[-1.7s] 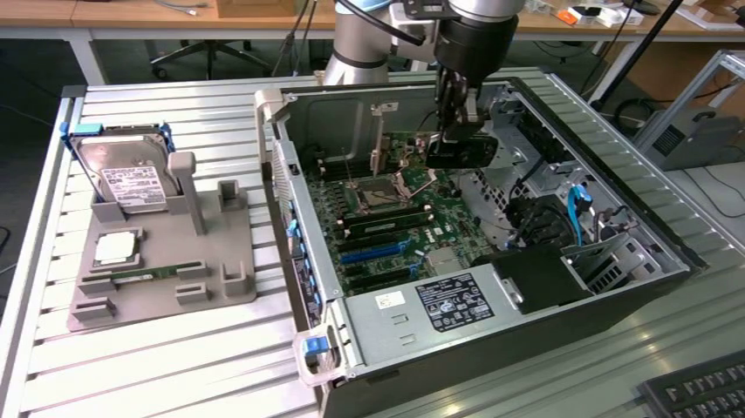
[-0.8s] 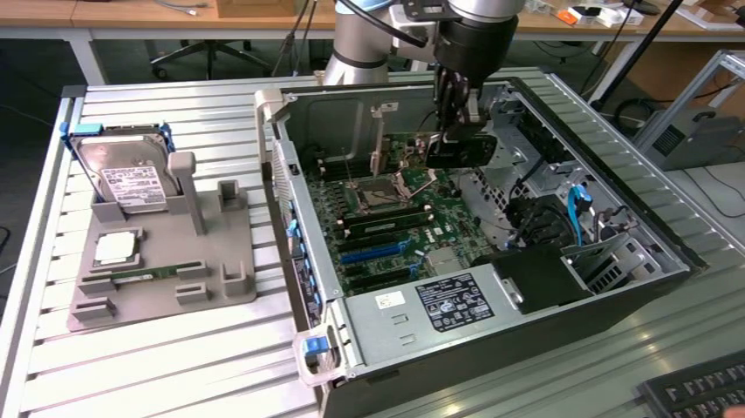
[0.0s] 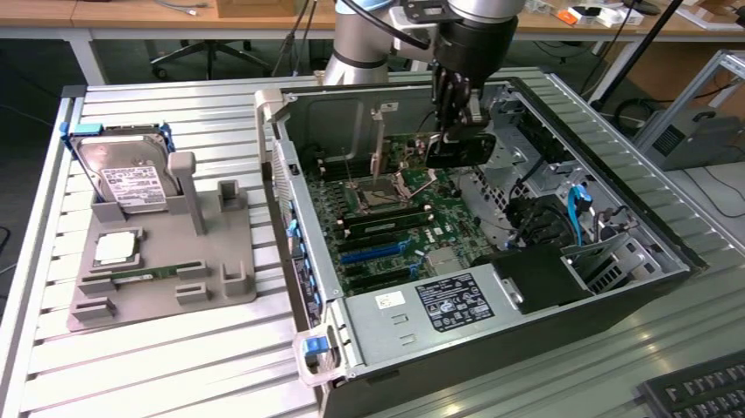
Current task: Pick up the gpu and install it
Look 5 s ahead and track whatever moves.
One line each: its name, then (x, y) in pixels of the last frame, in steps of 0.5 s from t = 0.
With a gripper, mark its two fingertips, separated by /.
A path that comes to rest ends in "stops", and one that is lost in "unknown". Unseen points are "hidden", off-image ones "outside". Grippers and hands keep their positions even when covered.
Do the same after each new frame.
graphics card: (439, 151) (438, 151) (438, 151) (437, 151) (436, 151) (434, 152) (430, 153) (425, 154) (426, 158) (426, 162) (427, 165)
gripper: (440, 140)/(443, 149) (440, 140)/(443, 149) (439, 140)/(443, 149) (438, 140)/(443, 149) (438, 140)/(443, 148) (436, 140)/(442, 149) (430, 142)/(435, 151) (426, 143)/(431, 152) (427, 147)/(432, 156) (429, 151)/(434, 160) (429, 155)/(435, 164)

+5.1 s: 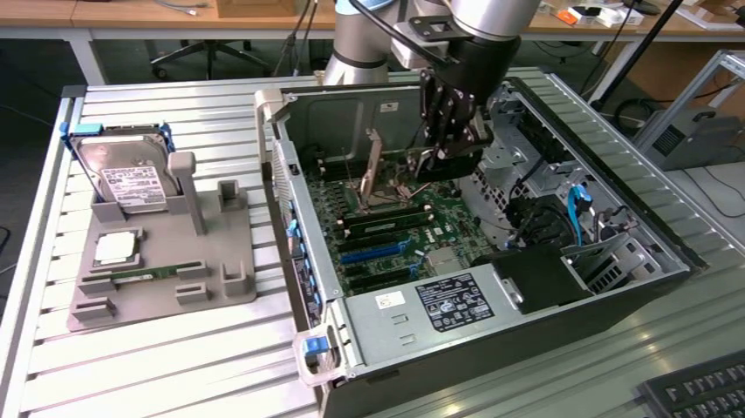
graphics card: (427, 166) (427, 169) (427, 172) (427, 174) (427, 175) (427, 176) (427, 177) stops
gripper: (429, 155)/(435, 164) (429, 158)/(434, 167) (428, 160)/(434, 170) (428, 162)/(434, 171) (428, 164)/(433, 173) (428, 165)/(433, 174) (428, 166)/(434, 176) (428, 168)/(434, 177) stops

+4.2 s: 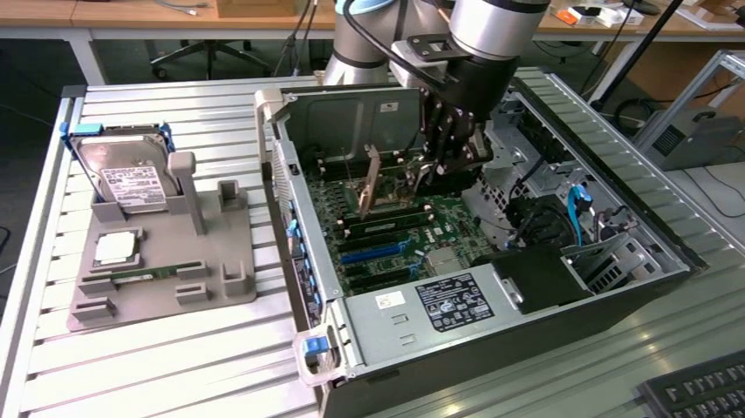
graphics card: (427, 180) (426, 182) (424, 184) (421, 186) (421, 187) (421, 188) (421, 190) (420, 191) stops
gripper: (428, 169)/(434, 179) (428, 171)/(433, 181) (426, 173)/(432, 183) (425, 175)/(430, 184) (424, 176)/(429, 186) (423, 178)/(429, 188) (423, 180)/(429, 189) (423, 181)/(428, 190) stops

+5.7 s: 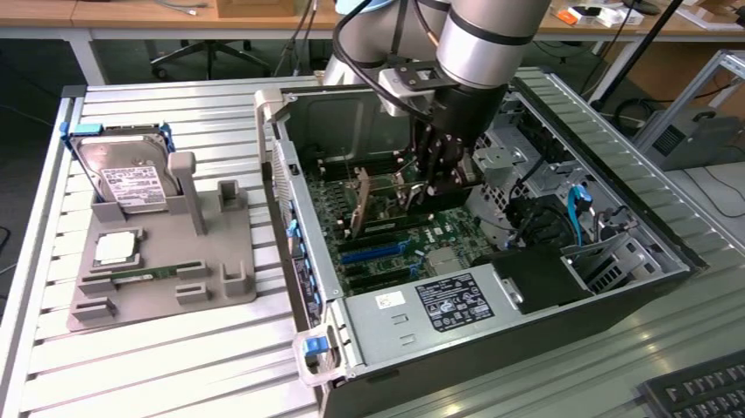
graphics card: (418, 199) (417, 202) (416, 205) (416, 207) (415, 208) (410, 210) (407, 211) (404, 211) (402, 212) stops
gripper: (420, 189)/(425, 199) (419, 192)/(424, 202) (418, 197)/(423, 206) (418, 199)/(423, 209) (417, 201)/(422, 210) (413, 202)/(418, 212) (409, 204)/(414, 214) (407, 204)/(412, 214) (404, 205)/(409, 215) stops

